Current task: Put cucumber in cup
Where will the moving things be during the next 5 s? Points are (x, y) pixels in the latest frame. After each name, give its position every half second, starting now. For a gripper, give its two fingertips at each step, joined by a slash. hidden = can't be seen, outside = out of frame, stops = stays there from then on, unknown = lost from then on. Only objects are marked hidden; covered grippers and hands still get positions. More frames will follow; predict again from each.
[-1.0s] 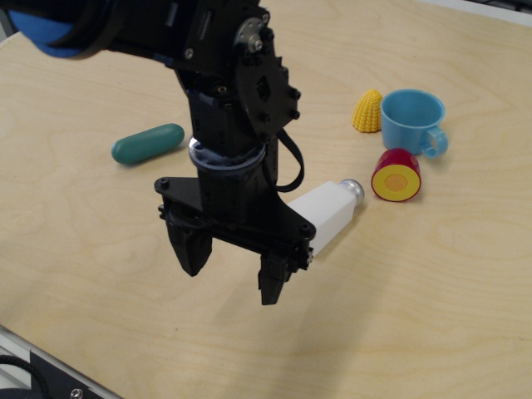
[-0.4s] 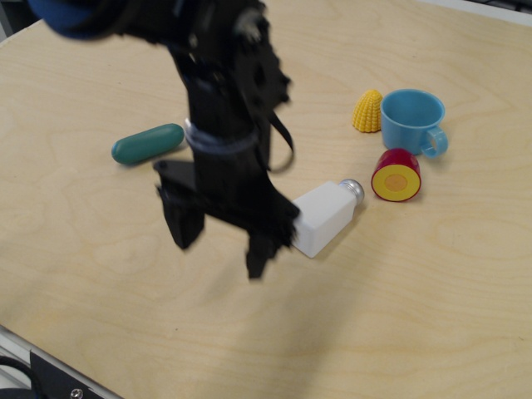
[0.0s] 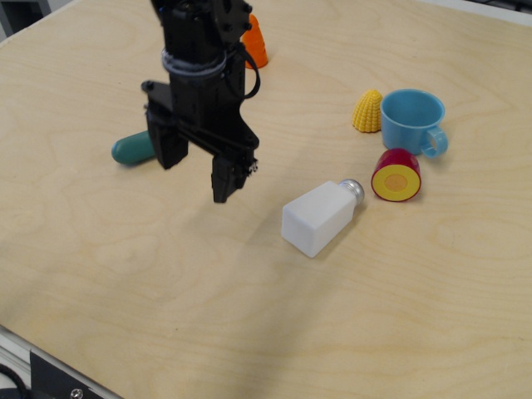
green toy cucumber: (148, 144) (148, 144) (148, 144) (149, 144) (151, 148) (165, 140) (240, 106) (319, 105) (375, 107) (397, 107) (413, 113)
black robot gripper: (167, 168)/(219, 202) (148, 135)/(185, 165) (117, 126)/(148, 153) (125, 142)/(148, 171) (130, 152)/(145, 170) (142, 148)/(161, 164) (215, 116)/(239, 130) (292, 114)/(315, 128) (348, 116)/(370, 129) (369, 115)/(391, 129) (385, 119)/(406, 133)

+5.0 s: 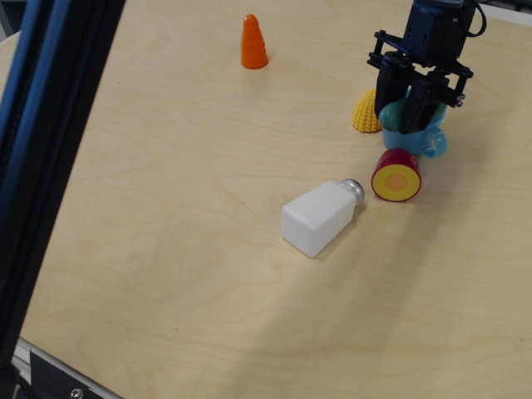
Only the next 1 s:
black robot gripper: (385, 119)/(406, 133) (374, 108)/(406, 125) (360, 89)/(407, 112)

